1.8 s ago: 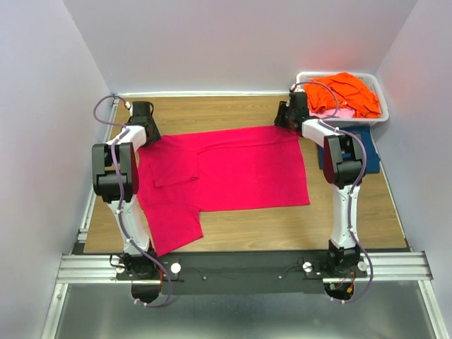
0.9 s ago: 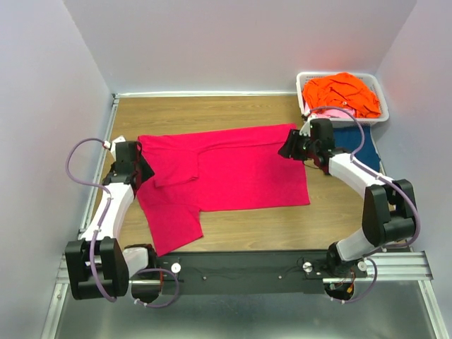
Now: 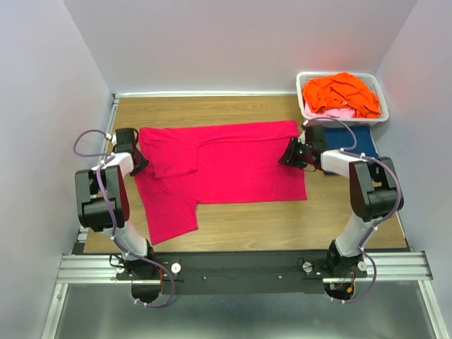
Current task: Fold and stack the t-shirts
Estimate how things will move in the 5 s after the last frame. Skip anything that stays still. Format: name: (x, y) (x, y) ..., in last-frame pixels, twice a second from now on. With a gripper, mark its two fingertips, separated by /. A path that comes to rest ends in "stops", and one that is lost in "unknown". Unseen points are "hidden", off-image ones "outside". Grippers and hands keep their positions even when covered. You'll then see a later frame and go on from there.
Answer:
robot's left gripper: (139, 169)/(143, 166) (129, 171)/(142, 161) (136, 195)/(145, 187) (135, 194)/(144, 188) (136, 189)/(145, 182) (140, 193)/(147, 188) (142, 191)/(143, 190) (143, 190)/(143, 190) (145, 188)/(145, 188) stops
robot's right gripper: (280, 161)/(286, 163) (282, 156)/(291, 159) (287, 164)/(296, 167) (287, 165)/(297, 167) (287, 165)/(297, 167) (287, 165)/(297, 167) (288, 165)/(298, 168) (299, 170)/(310, 173) (302, 185)/(311, 188) (303, 189)/(309, 191) (307, 190)/(307, 190)

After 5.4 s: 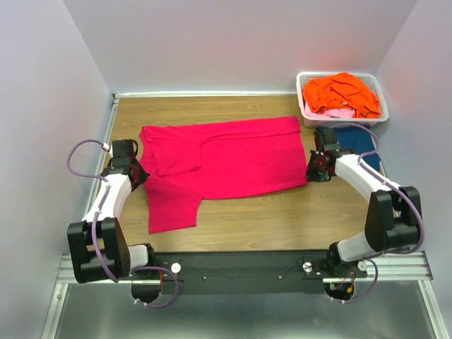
crimson t-shirt: (216, 165) (216, 155) (217, 152) (217, 151) (217, 150) (217, 150) (217, 150) (217, 150) (218, 150) (222, 146) (224, 145)
robot's left gripper: (142, 179)/(142, 179) (142, 164)/(142, 164) (144, 159)/(144, 159) (144, 157)/(144, 157) (145, 156)/(145, 156) (139, 157)/(148, 151) (151, 164)/(164, 158) (169, 189)/(178, 187) (174, 187)/(174, 187) (172, 144)/(172, 144) (174, 123)/(174, 123)
robot's right gripper: (309, 180)/(309, 180) (308, 161)/(308, 161) (307, 151)/(307, 151) (306, 145)/(306, 145) (304, 146)/(304, 146) (299, 144)/(309, 146) (300, 143)/(317, 147) (299, 165)/(317, 168) (299, 166)/(316, 169) (298, 166)/(315, 170) (291, 170)/(307, 173)

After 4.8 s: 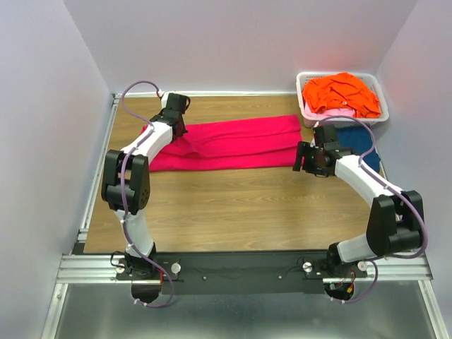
crimson t-shirt: (224, 145) (224, 145) (224, 145) (225, 144) (231, 157) stops
robot's left gripper: (174, 132)/(174, 132) (172, 123)/(176, 123) (158, 132)/(165, 130) (145, 163)/(149, 161) (139, 180)/(144, 177) (152, 158)/(160, 153) (175, 151)/(179, 148) (177, 154)/(182, 150) (179, 150)/(182, 147) (180, 149)/(180, 149) (170, 141)/(170, 141)
robot's right gripper: (294, 169)/(311, 172) (285, 164)/(301, 167) (285, 156)/(297, 159) (293, 154)/(300, 158) (307, 168)/(314, 174) (274, 151)/(281, 154) (245, 158)/(253, 161) (246, 163)/(253, 165) (246, 167)/(254, 170) (245, 167)/(252, 169) (214, 154)/(221, 156)

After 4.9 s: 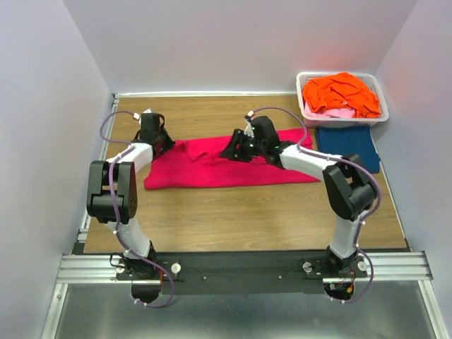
robot's left gripper: (172, 144)/(172, 144) (163, 139)/(163, 139) (164, 141)/(164, 141) (165, 141)/(165, 141) (166, 141)/(166, 141) (167, 143)/(167, 143) (167, 151)/(167, 151) (168, 152)/(169, 152) (157, 151)/(164, 148) (165, 181)/(168, 178) (174, 170)/(177, 168)
robot's right gripper: (219, 156)/(227, 158) (199, 159)/(206, 161) (195, 156)/(201, 159) (197, 157)/(197, 157) (202, 154)/(202, 154) (204, 153)/(204, 153) (208, 157)/(208, 157) (207, 157)/(211, 158) (234, 140)/(243, 141) (269, 167)/(279, 169) (271, 171)/(280, 172)

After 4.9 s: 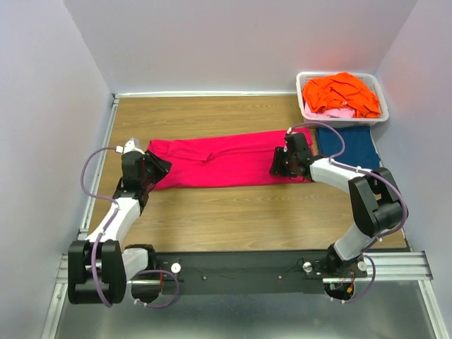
crimson t-shirt: (232, 160) (232, 160) (233, 159) (233, 162) (232, 180) (233, 179) (236, 175) (262, 161) (263, 160) (257, 159) (251, 159)
robot's left gripper: (167, 166)/(171, 163) (184, 181)/(185, 180) (169, 166)/(172, 163) (170, 159)/(172, 158) (172, 136)/(180, 133) (138, 131)/(156, 125) (142, 152)/(163, 146) (156, 156)/(176, 153) (179, 164)/(197, 163) (192, 176)/(209, 175) (188, 183)/(206, 182)
robot's right gripper: (271, 171)/(281, 172) (271, 172)/(281, 173) (272, 175)/(282, 176) (268, 180)/(278, 181) (237, 217)/(245, 214) (187, 162)/(195, 158) (189, 150)/(196, 149) (233, 117)/(241, 119) (246, 123)/(253, 123) (252, 201)/(258, 201) (224, 201)/(230, 200)

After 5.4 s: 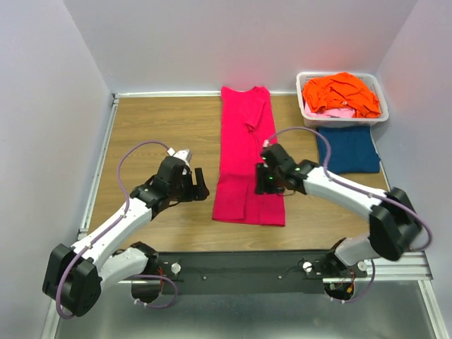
crimson t-shirt: (249, 159) (249, 159) (249, 159) (249, 159) (249, 159) (249, 159) (249, 159) (245, 174) (243, 165) (243, 150) (242, 146)
robot's left gripper: (191, 193)/(209, 193) (205, 206)/(222, 208) (208, 206)/(225, 209) (207, 208)/(223, 211) (209, 209)/(222, 212) (210, 212)/(220, 214) (217, 213)/(217, 213) (218, 235)/(218, 235) (220, 199)/(220, 199) (215, 158)/(215, 158) (213, 150)/(213, 150)
robot's right gripper: (256, 192)/(266, 191) (284, 217)/(293, 218) (282, 218)/(290, 219) (282, 221)/(290, 222) (283, 221)/(283, 221) (282, 221)/(282, 221) (282, 221)/(282, 221) (280, 232)/(280, 232) (275, 197)/(275, 197) (274, 158)/(274, 158) (272, 147)/(272, 147)

